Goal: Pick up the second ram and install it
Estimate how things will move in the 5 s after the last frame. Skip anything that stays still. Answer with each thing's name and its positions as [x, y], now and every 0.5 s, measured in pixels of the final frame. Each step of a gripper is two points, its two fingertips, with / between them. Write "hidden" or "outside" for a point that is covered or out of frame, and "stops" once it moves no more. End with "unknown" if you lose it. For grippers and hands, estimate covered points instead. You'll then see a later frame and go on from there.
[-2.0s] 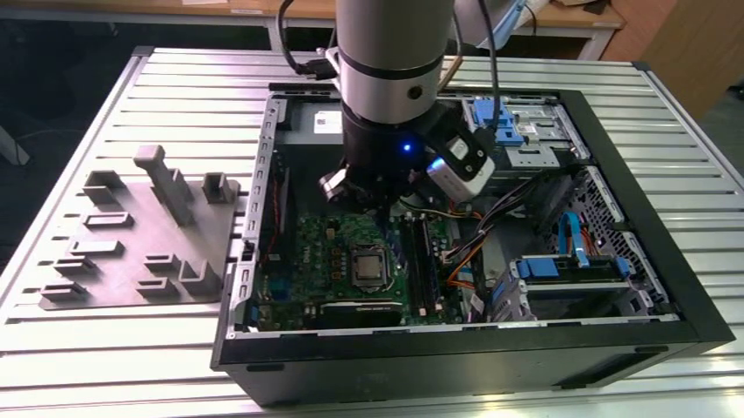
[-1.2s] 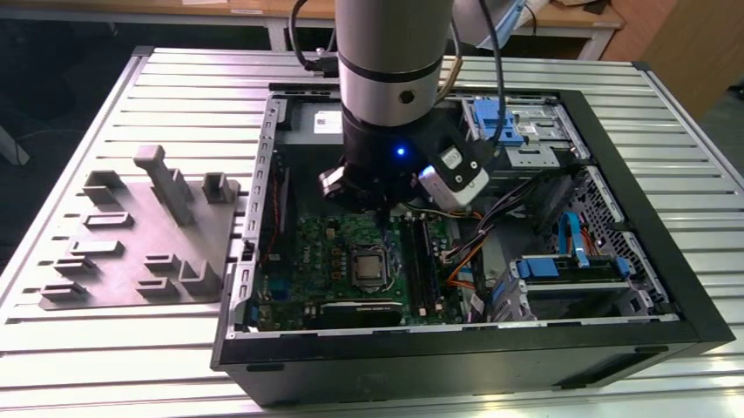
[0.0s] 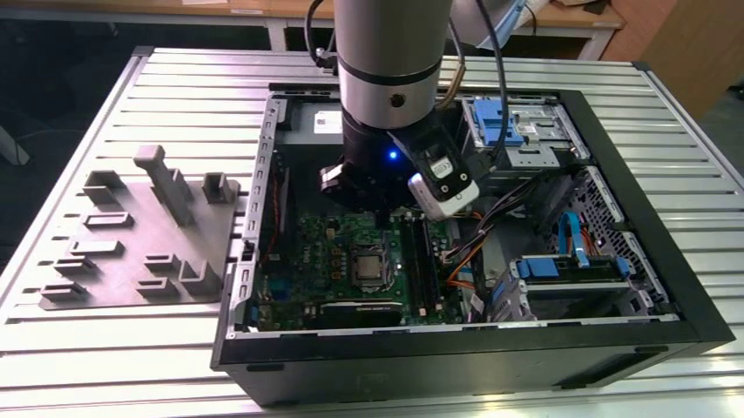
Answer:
RAM stick: [382, 243] [382, 243] [385, 245] [389, 247] [395, 250] [404, 252] [413, 255] [418, 256] stops
gripper: [384, 227]/[382, 227] [384, 228]/[383, 228] [385, 229]/[383, 229] [390, 231]/[388, 231] [395, 233]/[394, 233] [402, 234]/[401, 234] [411, 236]/[410, 236] [418, 236]/[417, 236] stops

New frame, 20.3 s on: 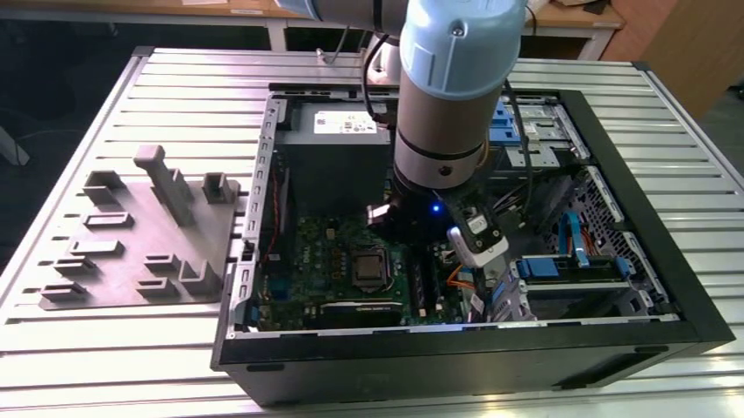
gripper: [419, 255]/[416, 255] [423, 255]/[412, 255] [424, 251]/[413, 252] [425, 247]/[414, 247] [425, 247]/[414, 247] [420, 247]/[419, 247] [420, 247]/[419, 247] [420, 247]/[420, 247] [420, 246]/[420, 246] [419, 243]/[419, 243] [418, 236]/[418, 236]

